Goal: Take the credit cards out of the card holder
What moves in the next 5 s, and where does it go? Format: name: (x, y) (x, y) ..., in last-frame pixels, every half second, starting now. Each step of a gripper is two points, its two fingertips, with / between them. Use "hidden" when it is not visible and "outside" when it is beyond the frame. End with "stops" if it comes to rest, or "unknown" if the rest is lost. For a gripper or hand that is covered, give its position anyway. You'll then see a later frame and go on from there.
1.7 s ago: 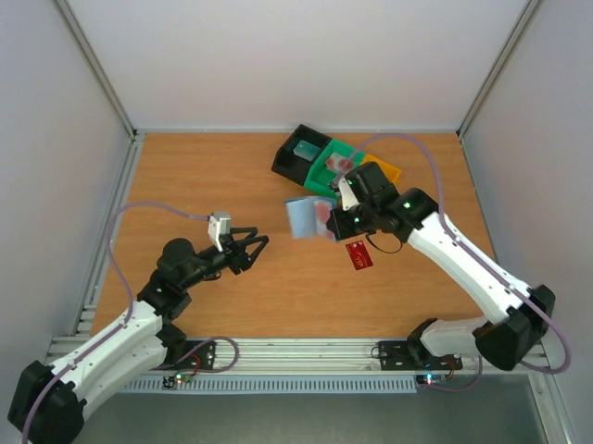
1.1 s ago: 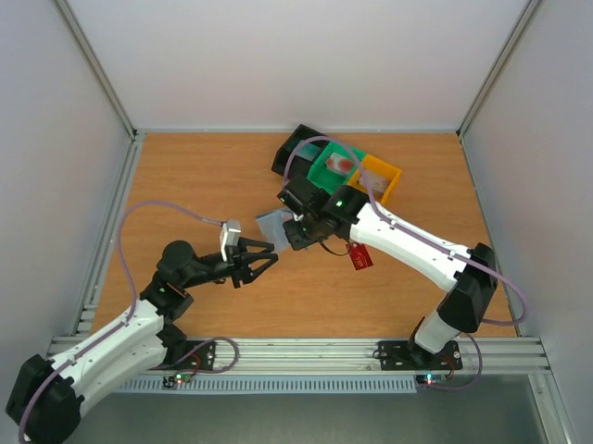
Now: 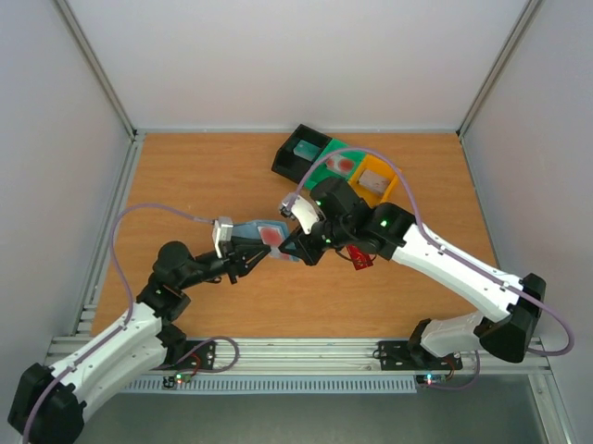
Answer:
blue card holder: (266, 241) (263, 243) (264, 245) (268, 245) (272, 246) (282, 242) (292, 238) (301, 234) (296, 263) (294, 280) (296, 280)
white card with red circles: (272, 241) (273, 246) (273, 248) (273, 248) (273, 249) (267, 241) (261, 233) (255, 224) (256, 224) (255, 218) (254, 204)
robot's left gripper: (267, 242)/(270, 247) (266, 251)/(266, 251) (264, 250)/(264, 250) (264, 253)/(264, 253) (261, 252)/(261, 252) (265, 256)/(265, 258) (267, 255)/(267, 258) (253, 236)/(253, 236) (249, 233)/(249, 233) (252, 232)/(252, 232) (247, 217)/(247, 217)
robot's right gripper: (280, 250)/(280, 248) (283, 255)/(284, 253) (282, 253)/(282, 251) (284, 256)/(284, 250) (295, 255)/(295, 253) (292, 257)/(292, 255) (290, 257)/(290, 255) (315, 242)/(315, 241) (305, 278)/(305, 277) (315, 245)/(327, 230) (287, 206)/(288, 186)

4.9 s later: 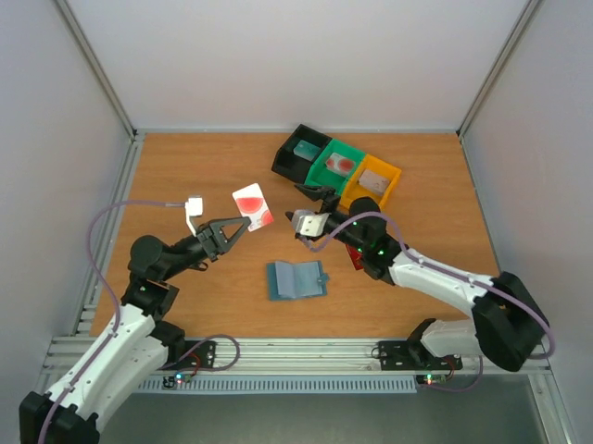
white card with red circles: (253, 206) (267, 187) (274, 174) (277, 173) (280, 174) (294, 172) (326, 166) (339, 165) (337, 167) hidden hidden
robot's left gripper: (247, 217)/(247, 217) (250, 193)/(250, 193) (263, 182)/(263, 182) (266, 182)/(266, 182) (268, 183)/(268, 183) (258, 186)/(262, 180) (228, 215)/(248, 211) (216, 246)/(240, 242) (210, 243)/(235, 239) stops
robot's right gripper: (289, 211)/(291, 189) (282, 185)/(280, 179) (293, 168)/(295, 166) (288, 162)/(290, 161) (286, 167)/(286, 167) (296, 152)/(296, 152) (342, 96)/(342, 96) (350, 148)/(350, 148) (349, 157)/(349, 157) (351, 161)/(351, 159) (344, 168)/(348, 152)

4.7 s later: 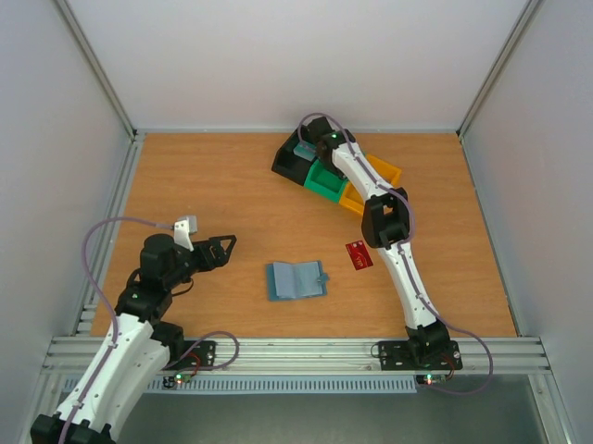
blue card holder: (296, 280) (296, 280) (296, 280) (296, 280) (296, 280) (296, 279) (295, 275) (303, 250) (303, 244) (303, 243) (300, 240)
robot's left gripper: (209, 241)/(234, 237) (209, 241)/(234, 238) (218, 239)/(240, 238) (249, 273)/(268, 263) (266, 284)/(285, 282) (277, 276)/(280, 276) (276, 273)/(276, 273) (277, 249)/(277, 249) stops
robot's right gripper: (350, 164)/(351, 158) (341, 172)/(347, 153) (328, 151)/(340, 133) (319, 257)/(329, 249) (309, 279)/(317, 274) (299, 280)/(305, 277) (280, 278)/(286, 274) (341, 227)/(352, 212) (339, 252)/(343, 233) (337, 244)/(339, 234) (325, 241)/(327, 233)

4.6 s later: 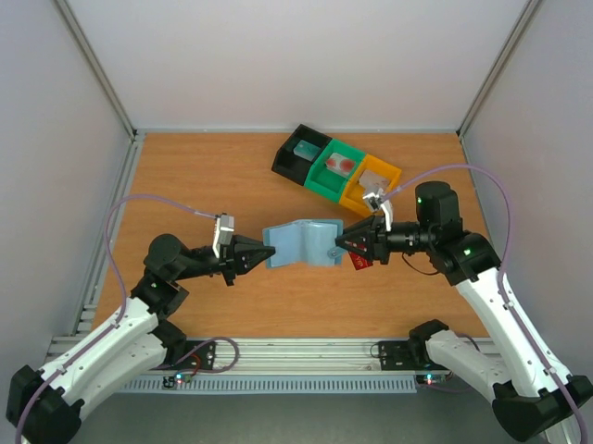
blue card holder: (303, 243) (299, 239) (295, 235) (271, 230) (276, 241) (285, 232) (309, 223) (290, 233) (277, 239) (270, 250) (269, 253)
teal credit card: hidden hidden (312, 235) (291, 231) (295, 243) (303, 233) hidden hidden (280, 247) (280, 254) (280, 256)
robot's left gripper: (274, 247)/(274, 247) (274, 247)/(274, 247) (273, 240)/(274, 245) (271, 228)/(279, 251) (275, 246)/(275, 247) (272, 238)/(275, 248) (263, 229)/(271, 238) (277, 240)/(282, 247) (262, 237)/(268, 241) (273, 253)/(274, 257) (272, 258)/(272, 258)
robot's right gripper: (337, 243)/(339, 234) (323, 242)/(324, 233) (304, 242)/(304, 242) (283, 237)/(283, 236) (305, 254)/(306, 245) (307, 241)/(308, 240) (337, 233)/(338, 232) (287, 235)/(288, 234) (284, 248)/(284, 247) (289, 261)/(289, 259) (292, 261)/(292, 251)

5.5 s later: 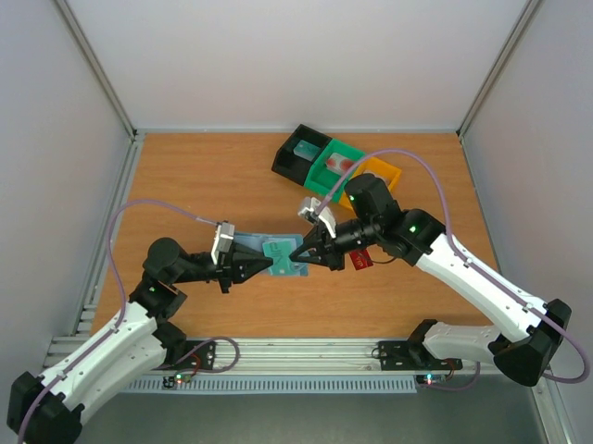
blue card holder: (271, 253) (272, 254) (285, 249) (295, 267) (293, 283) stops
teal credit card: (280, 257) (281, 259) (280, 256) (277, 247) (275, 242) (273, 229) (272, 208) (275, 215) (272, 236) (271, 249) (284, 221)
robot's left gripper: (272, 258)/(272, 259) (272, 259)/(272, 259) (271, 259)/(271, 259) (267, 246)/(267, 246) (267, 245)/(267, 245) (265, 239)/(265, 239) (259, 200)/(259, 200) (262, 231)/(262, 231) (260, 247)/(260, 247) (262, 250)/(262, 250) (256, 228)/(262, 246)
robot's right gripper: (292, 257)/(292, 256) (294, 257)/(293, 256) (309, 254)/(309, 253) (316, 264)/(317, 263) (307, 276)/(314, 273) (325, 227)/(333, 202) (306, 185)/(311, 169) (323, 173)/(332, 135) (284, 237)/(281, 212) (278, 252)/(277, 239) (290, 220)/(290, 220)

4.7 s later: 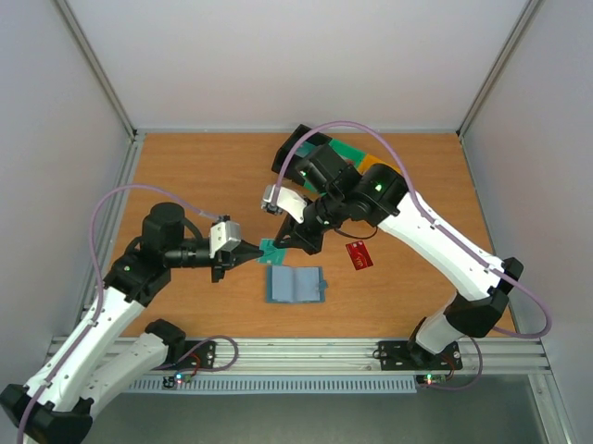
teal credit card: (271, 252) (292, 199) (296, 173) (292, 161) (287, 164) (284, 178) (283, 199) (282, 215) (284, 221) (292, 231) (295, 252)
robot's left gripper: (263, 252)/(263, 252) (248, 199)/(258, 218) (297, 192)/(299, 210) (292, 172)/(293, 184) (287, 163)/(286, 169) (284, 169)/(284, 169) (280, 205)/(280, 205) (282, 211)/(282, 211) (284, 218)/(284, 218) (284, 231)/(286, 244) (288, 248)/(288, 255)
robot's right gripper: (275, 245)/(275, 245) (307, 198)/(307, 198) (304, 165)/(304, 165) (303, 165)/(303, 165) (297, 168)/(297, 168) (290, 175)/(305, 172) (330, 238)/(333, 197) (303, 232)/(300, 203) (290, 217)/(289, 210) (300, 231)/(300, 231) (299, 252)/(299, 252)

